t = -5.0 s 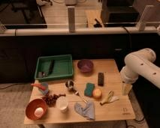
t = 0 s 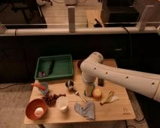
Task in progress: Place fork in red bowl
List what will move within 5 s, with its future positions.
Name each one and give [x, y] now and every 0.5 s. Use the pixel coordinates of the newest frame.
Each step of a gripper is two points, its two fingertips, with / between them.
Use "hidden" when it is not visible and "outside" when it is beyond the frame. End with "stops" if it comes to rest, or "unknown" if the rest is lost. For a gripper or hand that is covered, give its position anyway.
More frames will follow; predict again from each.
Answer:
robot's right gripper: [87, 93]/[82, 77] [85, 93]/[81, 77] [84, 92]/[79, 77] [82, 92]/[77, 77] [81, 93]/[76, 78] [80, 93]/[74, 78] [81, 93]/[74, 79] [81, 92]/[74, 79] [82, 93]/[74, 80] [82, 93]/[74, 81] [83, 94]/[74, 82]

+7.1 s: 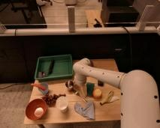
small metal cup: [70, 85] [70, 85] [68, 86] [68, 86] [68, 87] stops
robot's right gripper: [83, 94]/[73, 84] [83, 94]/[73, 84] [83, 93]/[72, 84] [84, 93]/[71, 85] [88, 94]/[73, 89] [88, 95]/[72, 93] [84, 96]/[73, 96] [84, 97]/[72, 97] [82, 97]/[73, 97] [81, 95]/[74, 96] [81, 94]/[74, 94]

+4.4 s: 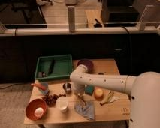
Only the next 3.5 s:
robot's right gripper: [81, 96]/[74, 96] [82, 94]/[74, 95] [82, 94]/[73, 94] [83, 94]/[72, 94] [82, 93]/[71, 94] [79, 93]/[71, 93] [79, 93]/[72, 94] [77, 94]/[76, 94]

